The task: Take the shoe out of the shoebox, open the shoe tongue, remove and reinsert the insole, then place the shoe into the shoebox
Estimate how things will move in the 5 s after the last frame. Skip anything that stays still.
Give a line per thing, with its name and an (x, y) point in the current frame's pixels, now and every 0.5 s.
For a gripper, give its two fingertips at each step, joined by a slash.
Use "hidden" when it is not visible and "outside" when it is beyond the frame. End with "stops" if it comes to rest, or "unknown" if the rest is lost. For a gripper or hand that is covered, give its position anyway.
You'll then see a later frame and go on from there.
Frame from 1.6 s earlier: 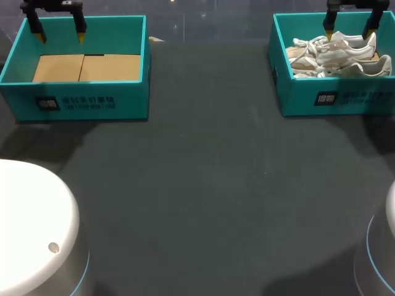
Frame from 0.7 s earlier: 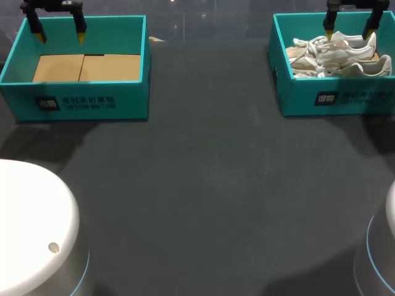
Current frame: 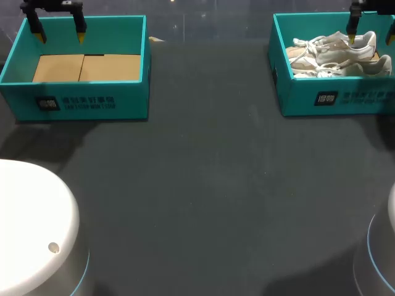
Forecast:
white sneaker: (341, 77) (341, 77) (341, 77) (341, 77) (341, 77) (341, 77) (341, 77) (341, 77) (341, 76) (343, 71) (346, 57)
robot's right gripper: (353, 44)/(385, 44) (355, 53)/(386, 51) (356, 52)/(387, 50) (371, 54)/outside (374, 65)/outside (373, 70)/outside (372, 76)/(394, 75) (375, 79)/(390, 78) (381, 79)/(387, 79) (388, 73)/(392, 73) outside

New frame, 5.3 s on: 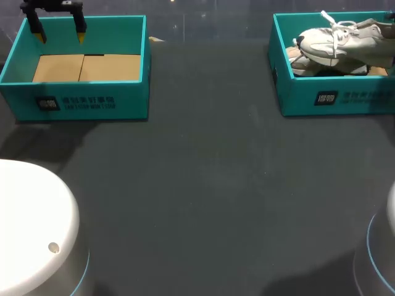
white sneaker: (349, 46) (349, 33) (350, 24) (354, 10) (351, 14) (351, 20) (339, 36) (312, 68) (292, 99) (267, 127) (240, 148)
robot's right gripper: outside outside outside outside outside outside outside (373, 72)/(378, 72) (368, 82)/(374, 82) (331, 121)/(337, 121) (306, 143)/(311, 144)

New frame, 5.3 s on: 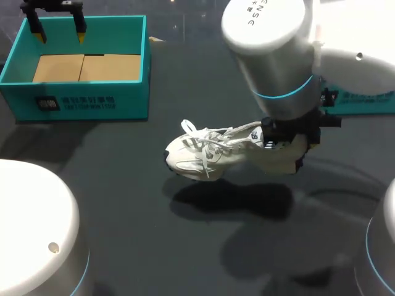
white sneaker: (235, 152) (225, 172) (216, 182) (210, 187) stops
robot's right gripper: (302, 146)/(307, 146) (286, 167)/(291, 167) (278, 177)/(282, 177) (270, 181)/(274, 181) (272, 186)/(276, 186) (264, 184)/(275, 184) (247, 176)/(282, 178) (247, 163)/(286, 164) (260, 163)/(294, 157) (280, 157)/(306, 148) (300, 157)/(303, 144)

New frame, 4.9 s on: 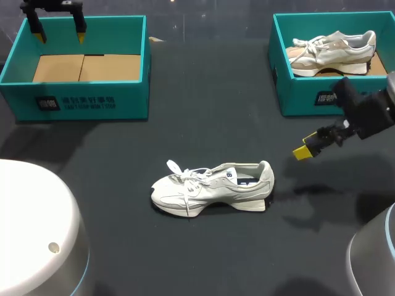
robot's right gripper: (296, 157)/(304, 145) (309, 158)/(298, 144) (314, 153)/(300, 139) (317, 169)/(304, 147) (314, 174)/(305, 151) (314, 188)/(305, 159) (310, 185)/(301, 157) (300, 193)/(295, 163) (293, 197)/(289, 168) (284, 199)/(281, 171) (274, 201)/(270, 173)

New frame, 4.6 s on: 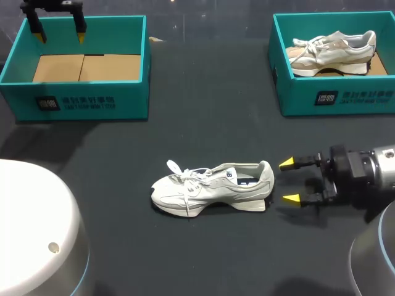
robot's left gripper: (47, 42)/(80, 41) (47, 41)/(80, 41) (47, 41)/(80, 41) (47, 41)/(80, 41) (47, 41)/(80, 41) (47, 42)/(80, 41) (47, 42)/(80, 41) (47, 41)/(80, 41) (47, 42)/(80, 41) (58, 46)/(91, 45) (96, 66)/(131, 66)
robot's right gripper: (283, 200)/(279, 172) (272, 201)/(268, 172) (267, 202)/(262, 173) (260, 202)/(255, 174) (254, 203)/(249, 175) (250, 204)/(245, 176) (247, 203)/(243, 178) stops

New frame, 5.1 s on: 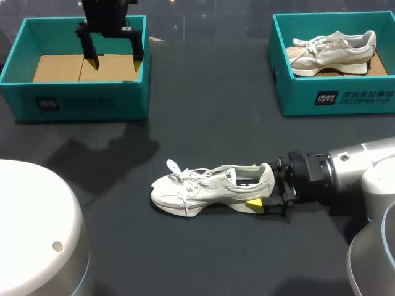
robot's left gripper: (103, 70)/(138, 71) (119, 80)/(155, 83) (137, 94)/(175, 98) (170, 143)/(208, 151) (190, 155)/(228, 161) (194, 160)/(231, 165) (210, 168)/(243, 173) (212, 172)/(241, 178) (210, 175)/(235, 182) (211, 176)/(229, 183) (209, 175)/(222, 179)

